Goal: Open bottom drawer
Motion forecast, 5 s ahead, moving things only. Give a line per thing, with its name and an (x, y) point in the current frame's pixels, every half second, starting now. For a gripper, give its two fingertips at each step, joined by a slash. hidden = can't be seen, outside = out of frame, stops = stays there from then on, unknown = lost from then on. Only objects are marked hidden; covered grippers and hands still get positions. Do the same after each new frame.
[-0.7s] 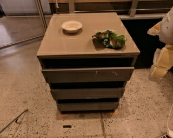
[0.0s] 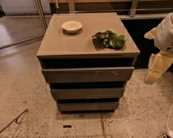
robot gripper with yellow fingers: (144, 36)/(147, 83) (134, 51)/(136, 93) (123, 66)/(124, 103) (115, 79)/(116, 113) (114, 89)/(115, 120) (113, 99)/(113, 128) (112, 103)/(112, 131) (110, 105)/(111, 132) (108, 108)/(109, 133) (106, 111)/(108, 136) (107, 110)/(108, 135)

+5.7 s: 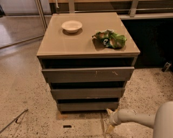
gray drawer: (88, 106) (88, 106) (88, 106) (88, 106) (88, 106) (88, 106) (88, 106) (88, 107) (88, 109) (88, 111) (88, 113)
robot gripper with yellow fingers: (107, 109)/(107, 133) (105, 106)/(105, 129) (103, 102)/(104, 124) (103, 100)/(103, 121) (103, 99)/(103, 119) (102, 99)/(103, 120) (103, 100)/(103, 120) (103, 102)/(104, 122) (104, 105)/(106, 125) (105, 110)/(107, 130) (106, 115)/(108, 135)

